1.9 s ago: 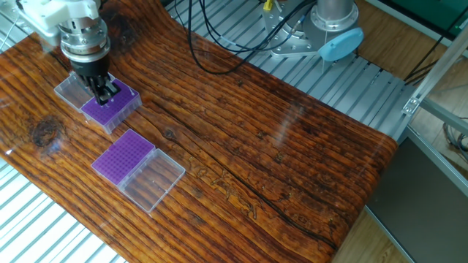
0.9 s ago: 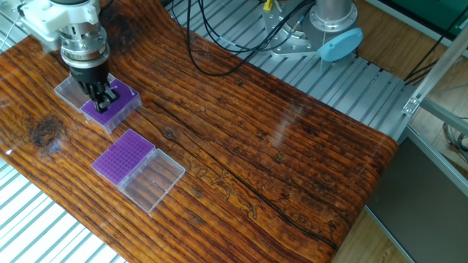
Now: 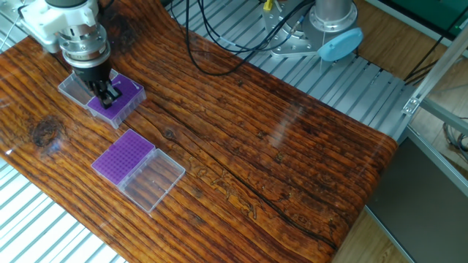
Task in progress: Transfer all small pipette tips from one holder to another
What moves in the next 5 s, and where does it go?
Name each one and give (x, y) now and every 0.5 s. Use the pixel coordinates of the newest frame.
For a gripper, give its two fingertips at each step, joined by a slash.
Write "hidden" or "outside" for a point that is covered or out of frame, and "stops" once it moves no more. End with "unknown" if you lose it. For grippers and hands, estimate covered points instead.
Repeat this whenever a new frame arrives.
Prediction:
gripper: (108, 107)/(108, 107) (110, 103)/(109, 103) (110, 102)/(110, 102) (112, 100)/(112, 100) (115, 99)/(114, 98) (112, 97)/(112, 97) (99, 101)/(99, 101) (86, 109)/(86, 109) (75, 119)/(74, 119) (65, 126)/(65, 126) (65, 129)/(64, 128)

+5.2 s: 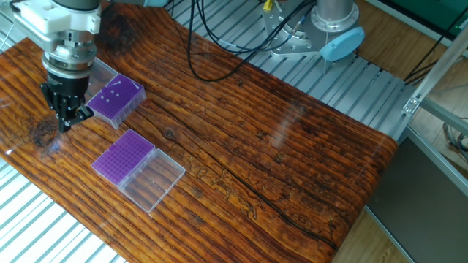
purple pipette tip box with clear lid: (105, 94) (105, 94) (105, 94) (105, 94) (107, 91) (110, 88) (113, 86) stops
small clear pipette tip: (115, 84) (115, 84) (115, 84) (115, 84) (118, 82) (120, 80) (123, 79) stops
gripper: (66, 129)/(66, 129) (72, 129)/(72, 129) (79, 127)/(79, 127) (85, 123)/(85, 123) (91, 118)/(91, 117) (95, 113)/(95, 113) (96, 110)/(96, 110) (91, 107)/(91, 107) (88, 101)/(88, 101) (81, 100)/(81, 99) (82, 104)/(82, 104)

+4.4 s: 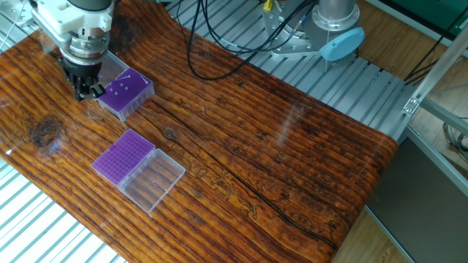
gripper: (82, 99)/(82, 99) (81, 103)/(81, 103) (86, 106)/(85, 106) (90, 109)/(89, 109) (93, 110)/(93, 110) (91, 120)/(91, 120) (91, 120)/(91, 119) (96, 113)/(96, 112) (102, 107)/(101, 107) (106, 105)/(106, 105) (109, 105)/(108, 104)

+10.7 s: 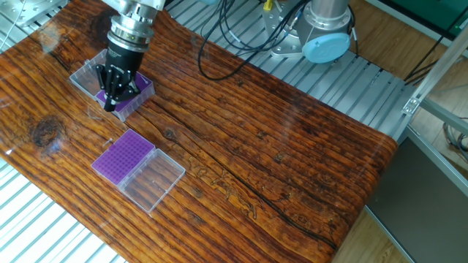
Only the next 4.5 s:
gripper: (108, 111)/(107, 111) (117, 103)/(116, 103) (116, 96)/(115, 96) (115, 87)/(110, 83) (135, 86)/(129, 82) (140, 98)/(137, 95) (136, 104)/(135, 103) stops

